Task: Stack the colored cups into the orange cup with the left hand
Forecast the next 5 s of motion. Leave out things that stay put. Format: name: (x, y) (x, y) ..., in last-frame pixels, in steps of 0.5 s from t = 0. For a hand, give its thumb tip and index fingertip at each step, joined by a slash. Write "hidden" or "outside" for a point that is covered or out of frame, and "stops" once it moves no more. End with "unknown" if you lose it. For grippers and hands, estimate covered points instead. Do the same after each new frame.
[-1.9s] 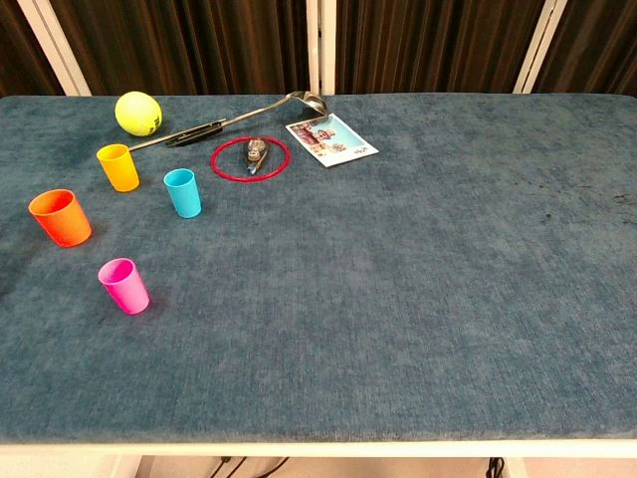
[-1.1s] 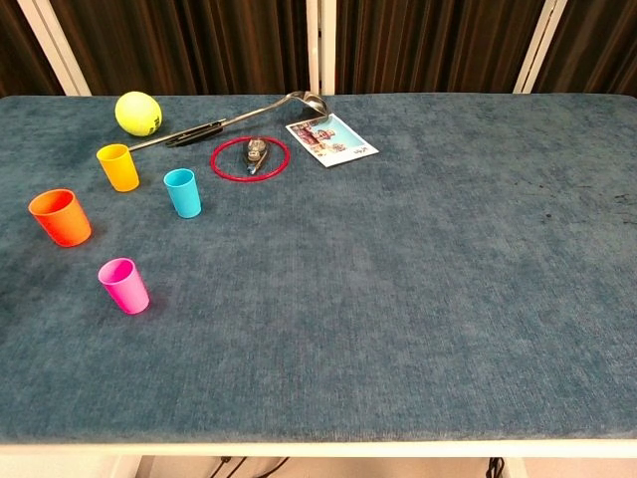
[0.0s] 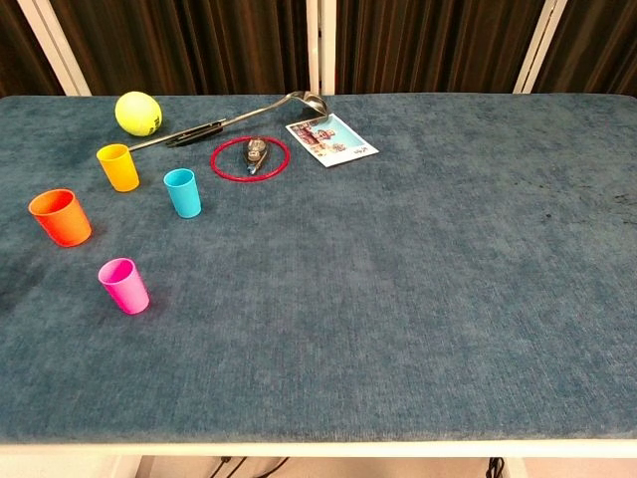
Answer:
purple cup: hidden hidden hidden hidden (15, 162) (32, 177) (50, 203) (59, 215) stops
left robot hand: outside outside outside outside (29, 163)/(37, 137) (50, 175)/(57, 149) (59, 187)/(72, 150) (56, 163)/(71, 121) (75, 140)/(90, 100) (115, 159)/(130, 122) (124, 173)/(137, 144)

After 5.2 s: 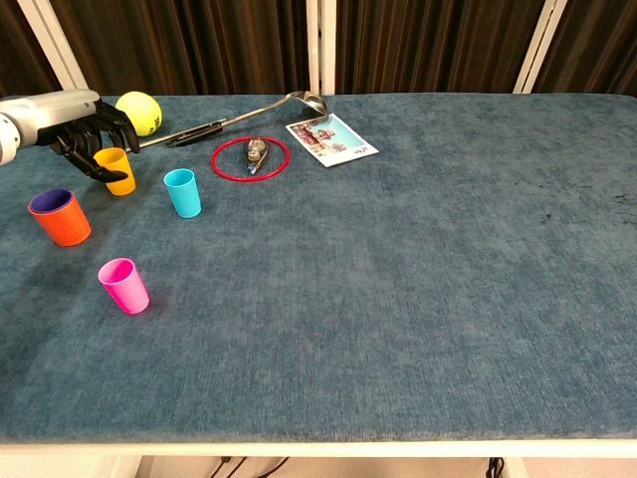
yellow cup: (115, 171) (111, 152) (50, 146) (26, 168) (42, 189) (55, 207) (58, 213) stops
light blue cup: (183, 193) (183, 193) (183, 193) (183, 193) (183, 193) (183, 193) (183, 193) (183, 193) (183, 193) (182, 191) (163, 168)
left robot hand: (126, 175)/(136, 152) (125, 156)/(132, 134) (62, 152)/(75, 126) (39, 175)/(54, 147) (47, 187)/(66, 153) (63, 177)/(89, 131) (114, 169)/(142, 116) (162, 195)/(191, 150) (178, 206)/(202, 168) (186, 203)/(199, 177) (170, 178)/(178, 157)

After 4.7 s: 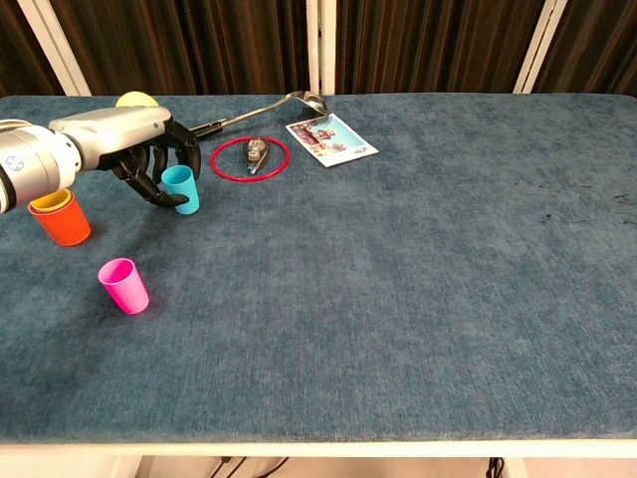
light blue cup: (181, 189) (151, 154) (42, 181) (36, 181) (58, 211) (58, 211) hidden hidden hidden hidden (58, 211)
pink cup: (124, 286) (124, 286) (124, 286) (124, 286) (124, 286) (124, 286) (124, 286) (124, 286) (124, 286) (122, 288) (112, 268)
left robot hand: (188, 199)/(196, 178) (158, 164)/(166, 142) (51, 192)/(61, 168) (40, 185)/(53, 156) (40, 186)/(72, 124) (55, 226)/(107, 155) (102, 285)/(155, 214) (122, 307)/(165, 252) (131, 299)/(157, 265) (135, 295)/(145, 272) (128, 272)/(131, 250)

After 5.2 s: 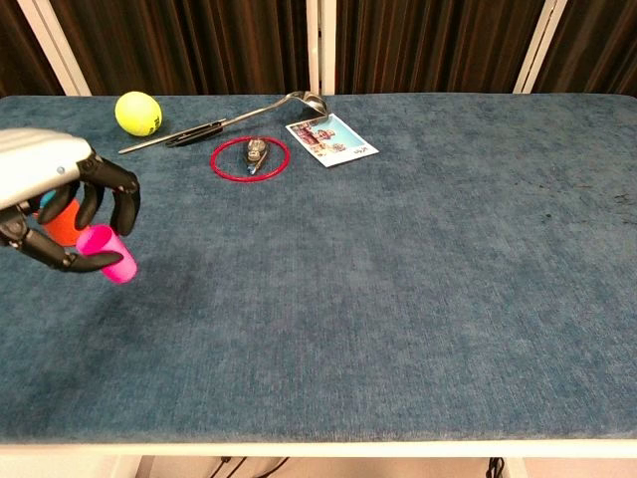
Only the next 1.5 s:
pink cup: (107, 253) (39, 155) (41, 189) (56, 209)
left robot hand: (122, 257)/(124, 234) (56, 150)/(52, 132) (50, 173)/(58, 148) (55, 181)/(80, 141)

